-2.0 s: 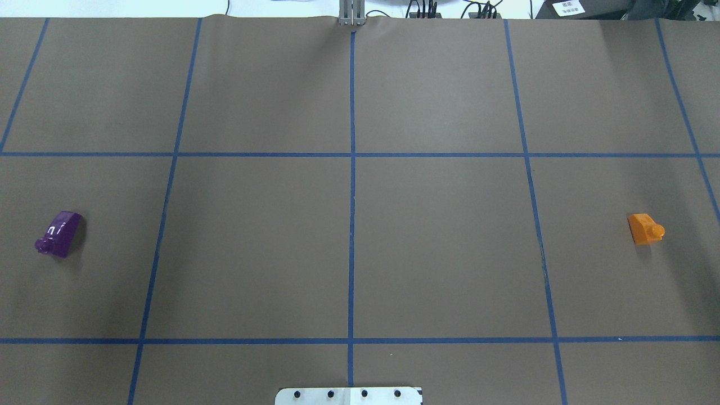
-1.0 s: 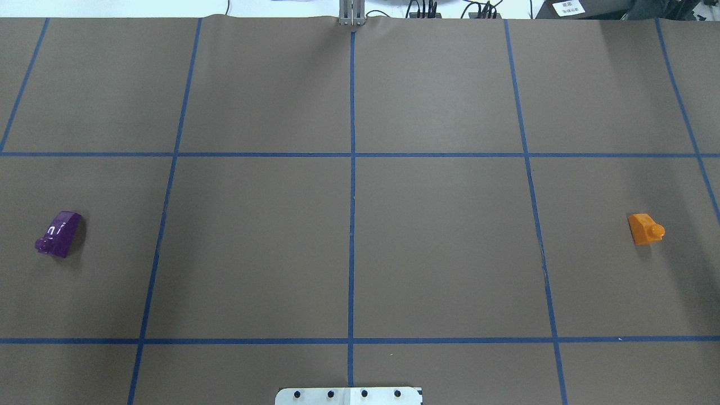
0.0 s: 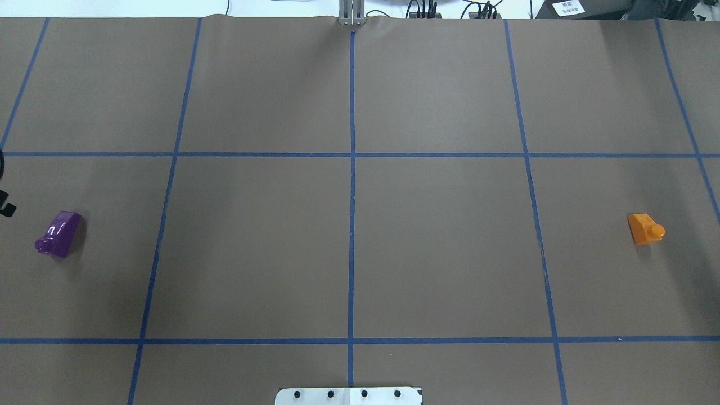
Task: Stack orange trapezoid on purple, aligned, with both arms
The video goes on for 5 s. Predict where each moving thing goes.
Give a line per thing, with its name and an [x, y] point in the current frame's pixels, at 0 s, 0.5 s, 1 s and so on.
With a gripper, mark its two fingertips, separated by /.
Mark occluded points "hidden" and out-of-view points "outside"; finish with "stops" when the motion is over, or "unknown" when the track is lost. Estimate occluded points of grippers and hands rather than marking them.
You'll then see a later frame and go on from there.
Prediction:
purple trapezoid block: [60, 234] [60, 234] [60, 234] [60, 234] [60, 234] [60, 234] [63, 231] [132, 200] [227, 189] [302, 195] [345, 204]
robot's left gripper: outside/[12, 213] [21, 219]/[61, 229] [36, 232]/[75, 242] [41, 232]/[79, 242] [40, 233]/[79, 243] [34, 238]/[73, 247] [52, 247]/[68, 249] [127, 204]/[143, 206] [238, 198]/[254, 201] [315, 203]/[330, 205] [339, 215]/[355, 216]

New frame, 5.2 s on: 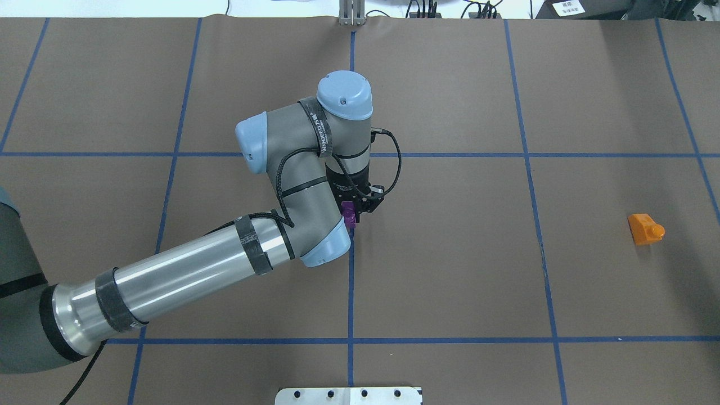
robot's left gripper: [341, 218]/[357, 219] [344, 223]/[360, 223] [344, 225]/[359, 225] [345, 224]/[361, 224] [346, 225]/[362, 225] [347, 227]/[362, 227] [343, 226]/[366, 226] [337, 212]/[379, 211] [331, 177]/[376, 174] [322, 156]/[367, 151] [321, 153]/[366, 149]
robot's right gripper: outside outside outside outside outside outside outside outside [686, 183]/outside [639, 206]/[680, 207] [637, 226]/[676, 222]

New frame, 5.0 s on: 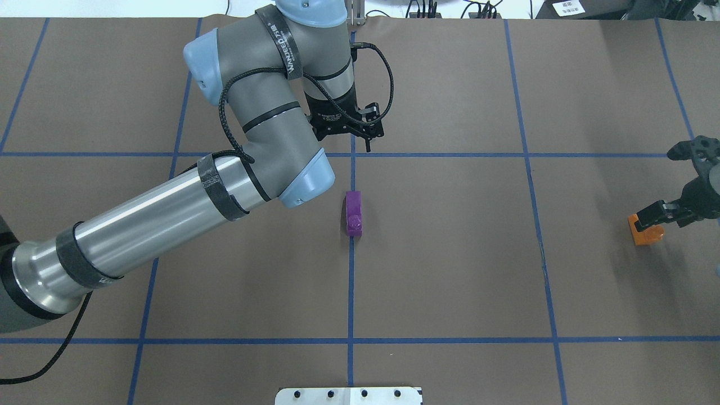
orange trapezoid block: [646, 230] [646, 230] [645, 229] [621, 213] [596, 197] [509, 189] [410, 201] [369, 209] [364, 211] [357, 212] [357, 214]
robot's left gripper: [321, 153]/[366, 149] [321, 154]/[367, 149] [322, 153]/[368, 148] [321, 153]/[367, 148] [315, 144]/[362, 139] [253, 147]/[297, 146] [182, 143]/[226, 147] [163, 142]/[206, 147] stops
robot's right gripper: [638, 227]/[676, 223] [636, 229]/[674, 225] [630, 231]/[663, 228] [629, 234]/[643, 233] [592, 208]/[606, 207] [495, 184]/[510, 184] [394, 204]/[410, 204] [358, 213]/[374, 214] [350, 213]/[366, 213] stops

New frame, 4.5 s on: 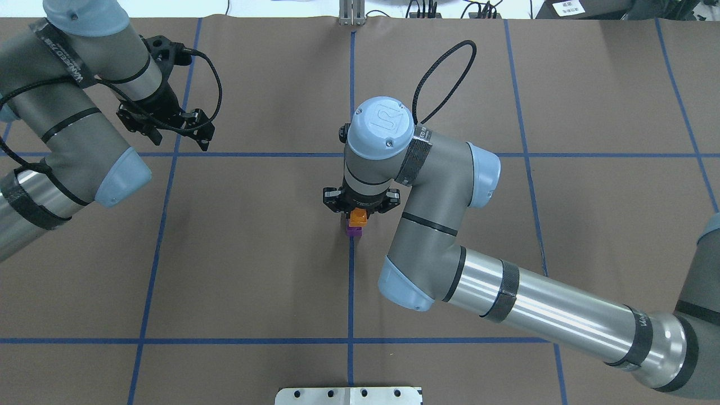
robot's left gripper: [163, 142]/[205, 148] [163, 143]/[206, 148] [163, 143]/[206, 148] [163, 143]/[206, 148] [164, 143]/[207, 148] [164, 143]/[207, 148] [164, 142]/[207, 147] [140, 139]/[184, 145] [41, 127]/[83, 137] outside outside
robot's right gripper: [349, 215]/[365, 215] [348, 217]/[364, 216] [349, 221]/[365, 220] [349, 224]/[365, 222] [349, 224]/[365, 223] [349, 225]/[365, 223] [333, 218]/[374, 214] [394, 174]/[439, 175] [591, 146]/[634, 143] outside outside

